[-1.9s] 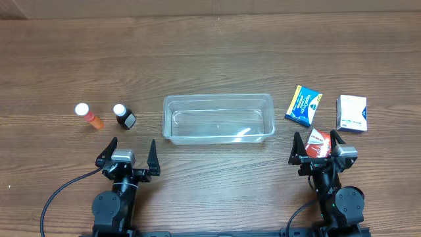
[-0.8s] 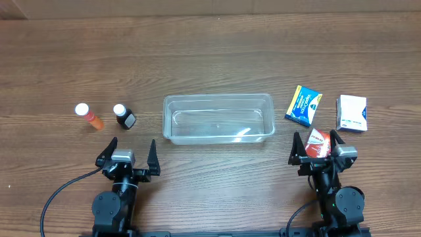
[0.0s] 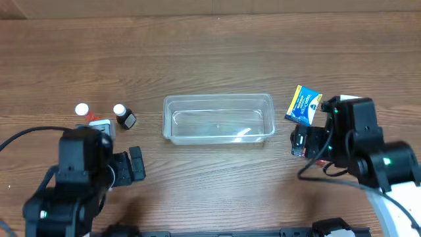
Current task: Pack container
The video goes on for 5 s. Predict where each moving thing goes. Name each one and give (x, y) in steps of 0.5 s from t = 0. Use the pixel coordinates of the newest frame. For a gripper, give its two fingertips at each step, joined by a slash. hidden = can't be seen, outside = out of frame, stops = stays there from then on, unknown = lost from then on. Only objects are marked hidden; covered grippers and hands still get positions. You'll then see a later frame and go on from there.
dark bottle with white cap: (124, 116) (124, 116) (125, 115) (127, 112) (128, 110) (182, 116) (181, 120) stops
orange tube with white cap: (89, 117) (89, 117) (89, 117) (89, 117) (89, 117) (89, 117) (89, 117) (89, 117) (89, 117) (89, 117) (114, 109)
robot's left gripper: (100, 161)/(140, 155) (91, 115)/(127, 107) (107, 112)/(137, 111) (121, 117)/(130, 117) (146, 108)/(155, 109) (176, 119)/(183, 119) (173, 118)/(188, 118) (142, 87)/(181, 88) (59, 121)/(91, 101) (78, 121)/(101, 108) (90, 122)/(96, 118)

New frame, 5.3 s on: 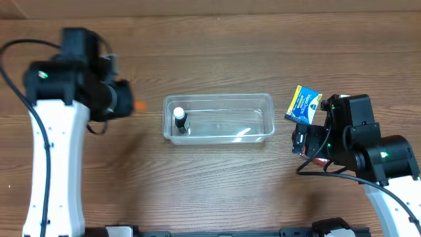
orange tube with white cap: (129, 105) (159, 119) (172, 128) stops
blue and yellow box: (303, 105) (303, 105) (303, 105) (303, 105) (303, 105) (303, 106) (293, 95) (263, 102) (249, 116) (248, 120) (248, 120)
robot's left gripper: (124, 111)/(132, 109) (165, 133)/(173, 133) (165, 132)/(175, 132) (153, 107)/(181, 107) (91, 104)/(131, 92) (92, 104)/(132, 92) (93, 106)/(132, 94) (93, 107)/(132, 95) (93, 108)/(132, 96) stops
robot's right gripper: (296, 140)/(334, 142) (296, 140)/(334, 142) (296, 140)/(334, 142) (297, 136)/(335, 139) (295, 96)/(327, 104) (288, 108)/(317, 115) (295, 96)/(318, 101) (244, 119)/(269, 114) (240, 125)/(265, 120) (343, 52)/(386, 65) (346, 97)/(379, 101)

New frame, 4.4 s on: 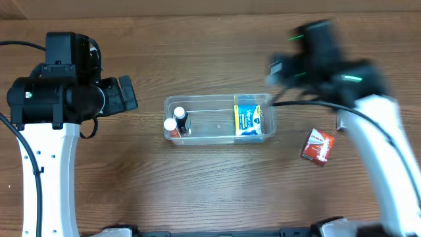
white box: (351, 113) (350, 114) (348, 115) (310, 107) (232, 95) (220, 116) (218, 120) stops
red box: (318, 147) (318, 147) (318, 147) (318, 147) (318, 147) (318, 147) (318, 147) (319, 141) (319, 134) (251, 108) (252, 121)
robot's right gripper: (280, 67)/(320, 70) (353, 89)/(387, 94) (332, 118)/(361, 122) (333, 92)/(357, 94) (214, 114)/(239, 108) (208, 125)/(237, 121) (325, 94)/(363, 112) (302, 147)/(332, 157) (307, 132)/(328, 139) (241, 118)/(262, 114) (242, 97)/(276, 93)

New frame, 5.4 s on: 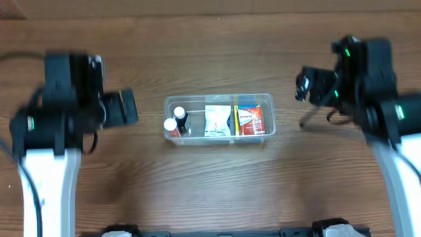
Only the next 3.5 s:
robot's left gripper: (92, 111)/(133, 104) (91, 163)/(133, 159) (91, 163)/(133, 159) (91, 163)/(133, 159) (91, 163)/(133, 159) (103, 154)/(140, 153) (112, 140)/(146, 139) (112, 140)/(146, 140)
robot's right gripper: (300, 83)/(341, 87) (312, 151)/(352, 154) (313, 151)/(352, 151) (300, 133)/(335, 132) stops

